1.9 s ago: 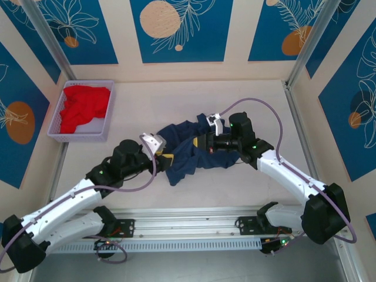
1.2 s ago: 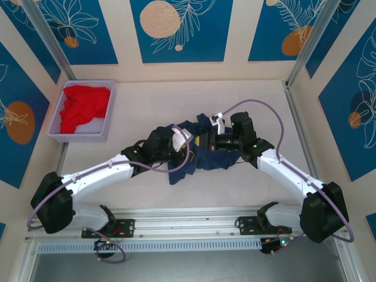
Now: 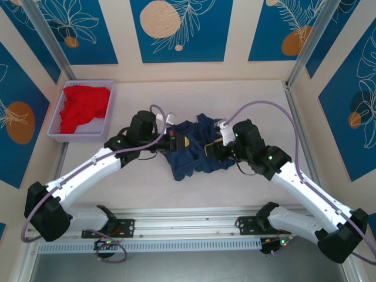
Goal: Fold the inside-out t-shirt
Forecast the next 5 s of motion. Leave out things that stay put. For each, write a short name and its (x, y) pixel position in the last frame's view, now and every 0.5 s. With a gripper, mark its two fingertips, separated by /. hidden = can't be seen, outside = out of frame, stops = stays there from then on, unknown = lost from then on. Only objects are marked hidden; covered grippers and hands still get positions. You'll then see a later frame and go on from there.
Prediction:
robot's left gripper: (188, 143)/(188, 143) (188, 140)/(188, 140) (172, 142)/(175, 139) (172, 151)/(179, 153) (177, 150)/(186, 154) (188, 147)/(188, 147) (188, 147)/(188, 147) (188, 147)/(188, 147) (188, 148)/(188, 148) (186, 149)/(186, 149) (170, 145)/(177, 149)
robot's right gripper: (206, 147)/(212, 144) (198, 156)/(202, 154) (193, 151)/(193, 151) (192, 150)/(193, 150) (194, 150)/(194, 150) (207, 150)/(209, 149) (209, 151)/(215, 147) (199, 153)/(204, 146) (194, 153)/(197, 148) (195, 152)/(195, 152) (192, 139)/(192, 139)

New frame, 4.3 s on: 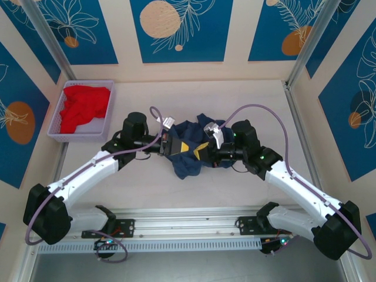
robot's left gripper: (187, 148)/(187, 148) (172, 146)/(179, 147) (180, 147)/(188, 152) (185, 144)/(185, 144) (181, 148)/(181, 148) (181, 149)/(181, 149) (178, 148)/(178, 148) (171, 147)/(172, 148) (162, 146)/(171, 152) (166, 144)/(176, 150) (176, 145)/(182, 148)
robot's right gripper: (195, 152)/(195, 151) (194, 144)/(194, 144) (190, 138)/(190, 138) (199, 135)/(203, 133) (197, 148)/(202, 144) (190, 150)/(195, 145) (193, 148)/(193, 148) (196, 145)/(196, 145) (192, 145)/(192, 145) stops

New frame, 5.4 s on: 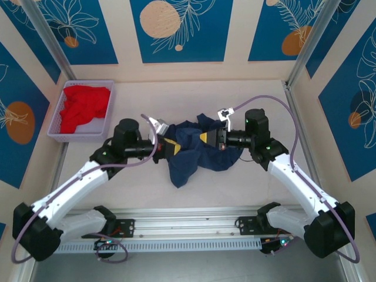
robot's left gripper: (179, 146)/(179, 146) (172, 151)/(172, 151) (173, 152)/(173, 152) (173, 152)/(173, 152) (173, 152)/(173, 152) (169, 149)/(169, 149) (166, 148)/(174, 155) (177, 154)/(181, 160) (197, 172)/(199, 180) (188, 153)/(193, 160) (198, 158)/(199, 161)
robot's right gripper: (201, 136)/(201, 136) (199, 145)/(200, 144) (198, 152)/(202, 148) (188, 155)/(193, 148) (188, 153)/(189, 152) (196, 150)/(196, 150) (194, 154)/(194, 154) (195, 154)/(195, 153) (195, 146)/(195, 146) stops

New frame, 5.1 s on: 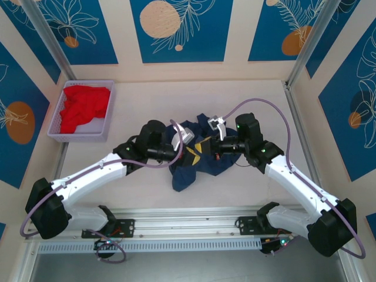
robot's left gripper: (199, 158)/(199, 158) (190, 142)/(190, 142) (190, 141)/(191, 141) (171, 141)/(179, 148) (179, 151)/(187, 163) (190, 156)/(191, 156) (186, 146)/(186, 146) (188, 147)/(188, 147) (184, 145)/(185, 145) (174, 141)/(182, 143) (161, 142)/(172, 146)
robot's right gripper: (196, 145)/(197, 145) (195, 154)/(203, 149) (189, 151)/(189, 151) (199, 148)/(199, 147) (197, 146)/(197, 146) (200, 144)/(200, 144) (205, 145)/(210, 142) (189, 160)/(193, 154) (193, 155)/(193, 155) stops

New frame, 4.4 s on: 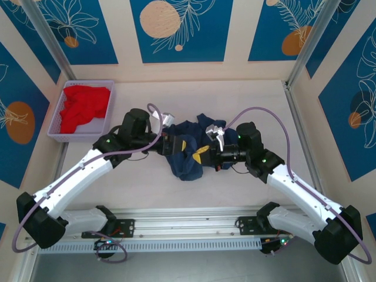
robot's left gripper: (178, 142)/(185, 144) (163, 141)/(173, 145) (165, 151)/(175, 151) (177, 146)/(177, 147) (176, 137)/(176, 137) (186, 144)/(186, 144) (190, 138)/(192, 142) (163, 132)/(175, 140) (168, 156)/(176, 158) (184, 160)/(185, 161) (175, 160)/(175, 160)
robot's right gripper: (194, 155)/(194, 155) (194, 155)/(194, 154) (195, 155)/(195, 155) (200, 156)/(200, 156) (202, 160)/(203, 158) (199, 149)/(203, 144) (188, 152)/(188, 152) (193, 142)/(193, 142) (195, 140)/(196, 140) (198, 139)/(198, 139) (210, 152)/(214, 152)

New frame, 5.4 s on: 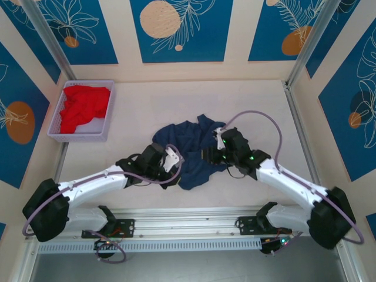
robot's left gripper: (179, 179)/(179, 179) (174, 185)/(174, 185) (173, 184)/(173, 185) (171, 182)/(171, 182) (173, 169)/(173, 169) (175, 167)/(177, 170) (174, 163)/(182, 167) (180, 157)/(190, 158) (178, 156)/(188, 156) (181, 157)/(189, 156) (183, 158)/(188, 157)
robot's right gripper: (204, 153)/(211, 152) (189, 156)/(197, 153) (181, 158)/(192, 151) (188, 152)/(189, 151) (196, 134)/(197, 134) (199, 138)/(199, 138) stops

